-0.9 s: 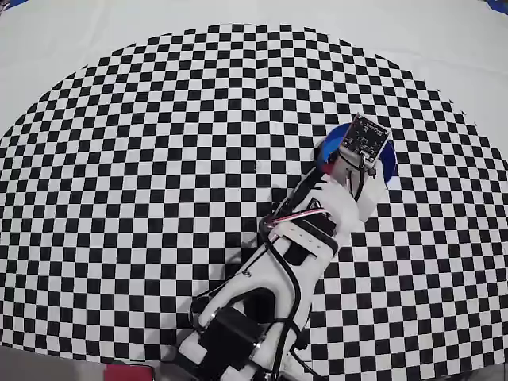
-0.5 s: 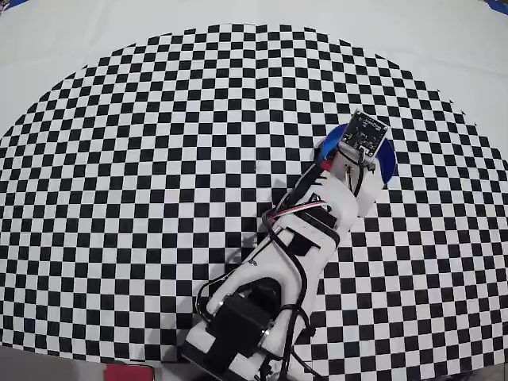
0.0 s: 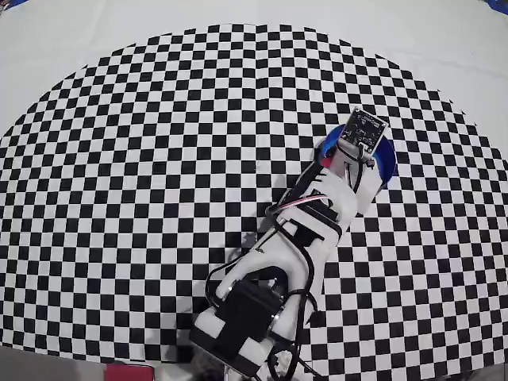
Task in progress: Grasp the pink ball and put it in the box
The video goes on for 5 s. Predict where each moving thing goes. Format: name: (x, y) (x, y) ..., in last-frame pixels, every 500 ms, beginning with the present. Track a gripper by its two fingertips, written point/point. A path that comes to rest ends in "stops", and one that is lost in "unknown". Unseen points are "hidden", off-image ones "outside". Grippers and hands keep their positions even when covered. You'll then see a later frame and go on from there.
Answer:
gripper: (388, 128)/(374, 122) (390, 124)/(376, 118) (392, 120)/(379, 114) (395, 115)/(382, 109) (395, 115)/(382, 108) (394, 114)/(380, 108) (392, 112)/(352, 94) (353, 51)/(341, 35) (263, 77)/(263, 77) (233, 157)/(233, 157) (238, 171)/(238, 171)

